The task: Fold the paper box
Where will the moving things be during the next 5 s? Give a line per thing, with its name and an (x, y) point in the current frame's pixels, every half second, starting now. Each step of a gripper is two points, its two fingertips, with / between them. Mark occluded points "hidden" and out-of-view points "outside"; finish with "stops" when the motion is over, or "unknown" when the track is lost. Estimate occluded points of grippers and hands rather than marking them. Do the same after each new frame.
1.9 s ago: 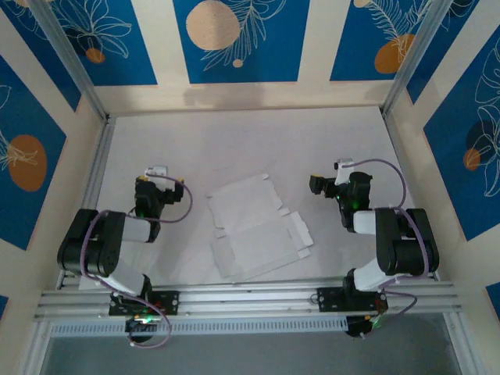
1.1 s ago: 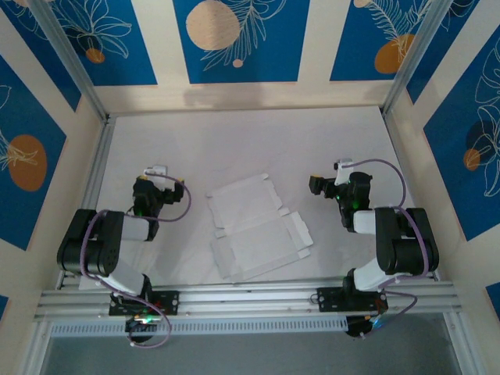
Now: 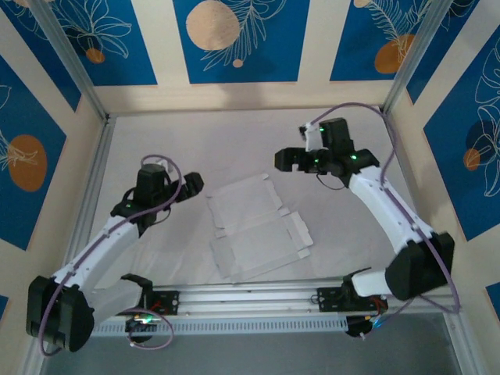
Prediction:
white flat paper box: (255, 227) (255, 227) (255, 227) (255, 227) (246, 212) (237, 196) (237, 196) (237, 196) (237, 196) (237, 193) (230, 127)
robot's left gripper: (176, 189)/(199, 179) (198, 216)/(214, 206) (205, 212)/(219, 202) (205, 212)/(218, 201) (205, 209)/(220, 199) (207, 195)/(221, 188) (223, 183)/(233, 177) (225, 182)/(234, 177) (226, 183)/(234, 178) (224, 180)/(233, 176) (228, 115)/(245, 130)
robot's right gripper: (277, 161)/(299, 161) (264, 176)/(281, 179) (282, 191)/(300, 197) (289, 219)/(303, 225) (272, 206)/(285, 209) (255, 172)/(268, 174) (286, 188)/(297, 196) (287, 189)/(297, 197) (274, 189)/(279, 191) (278, 184)/(278, 184) (266, 120)/(266, 119)

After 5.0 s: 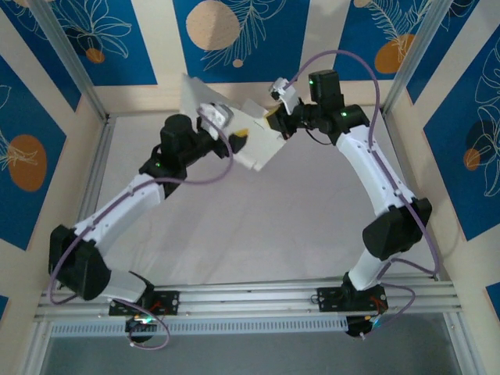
white flat paper box: (230, 127) (237, 141) (245, 155) (243, 158) (242, 161) (241, 161) (241, 154) (240, 149) (241, 150) (241, 156) (242, 159)
robot's left gripper: (229, 115)/(246, 130) (243, 122)/(250, 147) (247, 127)/(249, 142) (248, 137)/(249, 144) (247, 140)/(247, 144) (247, 141)/(247, 141) (234, 129)/(234, 129) (228, 132)/(228, 132) (228, 133)/(228, 133) stops
robot's right gripper: (266, 119)/(266, 119) (267, 136)/(267, 135) (268, 138)/(268, 137) (267, 142)/(267, 141) (261, 145)/(261, 144) (263, 152)/(265, 137) (289, 152)/(300, 132) (287, 138)/(293, 126) (289, 139)/(296, 126) (289, 148)/(295, 135) (287, 144)/(291, 136)

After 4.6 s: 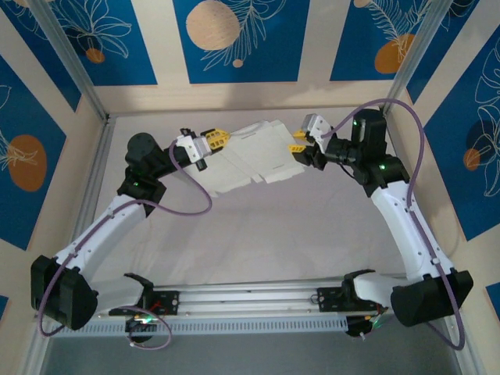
white flat paper box: (241, 158) (242, 159) (243, 161) (245, 158) (249, 145) (249, 154) (250, 162) stops
robot's left gripper: (228, 134)/(228, 134) (227, 137)/(227, 137) (226, 138)/(226, 138) (223, 133)/(228, 142) (239, 154)/(239, 155) (240, 140)/(241, 147) (251, 150)/(251, 159) (253, 149)/(253, 156) (253, 143)/(254, 153) (241, 135)/(243, 141) (239, 133)/(241, 140)
robot's right gripper: (288, 147)/(293, 136) (288, 144)/(293, 134) (288, 146)/(293, 135) (285, 148)/(286, 147) (287, 144)/(288, 143) (280, 162)/(280, 161) (279, 155)/(279, 154) (275, 150)/(275, 149) stops

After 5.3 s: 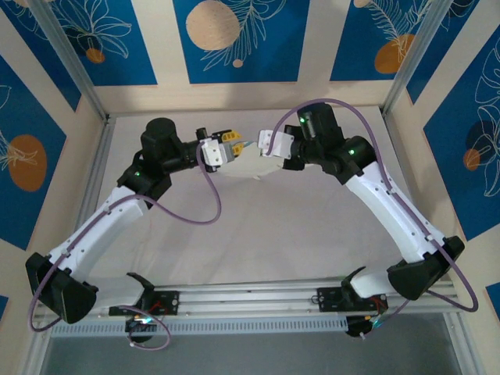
robot's left gripper: (241, 137)/(242, 143) (246, 142)/(248, 151) (245, 139)/(247, 148) (245, 136)/(247, 144) (242, 131)/(245, 141) (246, 139)/(248, 147) (250, 148)/(251, 154) (252, 150)/(252, 152) (252, 153)/(252, 153) (232, 113)/(241, 137) (195, 87)/(214, 105)
robot's right gripper: (275, 147)/(275, 146) (268, 147)/(268, 146) (268, 148)/(268, 147) (267, 148)/(267, 147) (266, 148)/(266, 147) (269, 152)/(269, 152) (271, 157)/(271, 156) (271, 156)/(271, 156) (271, 156)/(271, 156) (275, 147)/(275, 146) (288, 141)/(289, 140)

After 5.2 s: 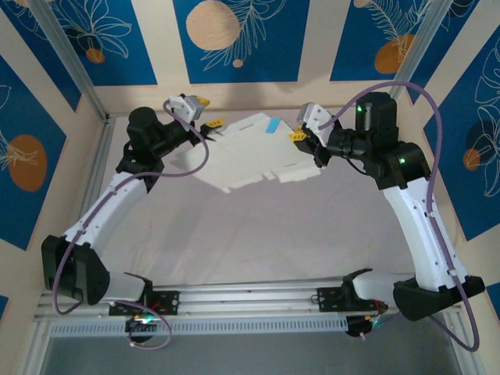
white flat paper box: (248, 153) (254, 162) (249, 167) (255, 187) (258, 193) (256, 195) (253, 193) stops
robot's left gripper: (208, 102)/(222, 118) (204, 99)/(217, 111) (181, 100)/(199, 107) (214, 147)/(219, 145) (225, 164)/(230, 161) (202, 163)/(213, 163) (213, 174)/(225, 177) (210, 174)/(222, 176) (212, 172)/(222, 175) (212, 174)/(222, 177) (208, 172)/(219, 175)
robot's right gripper: (290, 136)/(291, 135) (294, 153)/(294, 152) (272, 148)/(272, 147) (276, 154)/(276, 153) (259, 151)/(259, 151) (255, 154)/(255, 153) (252, 155)/(252, 154) stops

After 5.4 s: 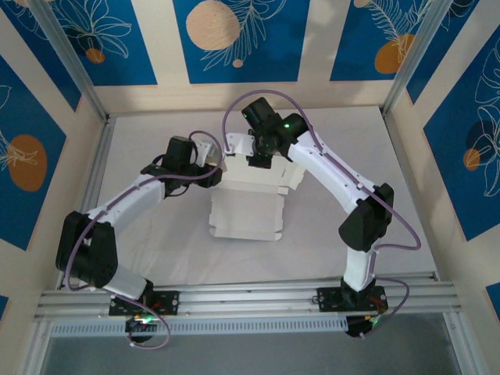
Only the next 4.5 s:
robot's left gripper: (210, 171)/(220, 174) (210, 174)/(219, 176) (213, 178)/(219, 179) (218, 178)/(218, 178) (220, 176)/(221, 176) (222, 177)/(226, 177) (223, 180)/(229, 180) (224, 179)/(230, 178) (220, 181)/(227, 179) (192, 167)/(203, 167)
robot's right gripper: (250, 156)/(250, 155) (251, 155)/(251, 154) (254, 150)/(254, 150) (253, 150)/(253, 149) (247, 155)/(247, 154) (245, 157)/(245, 157) (240, 164)/(240, 163) (238, 166)/(238, 165) (245, 151)/(245, 151) (244, 153)/(244, 153)

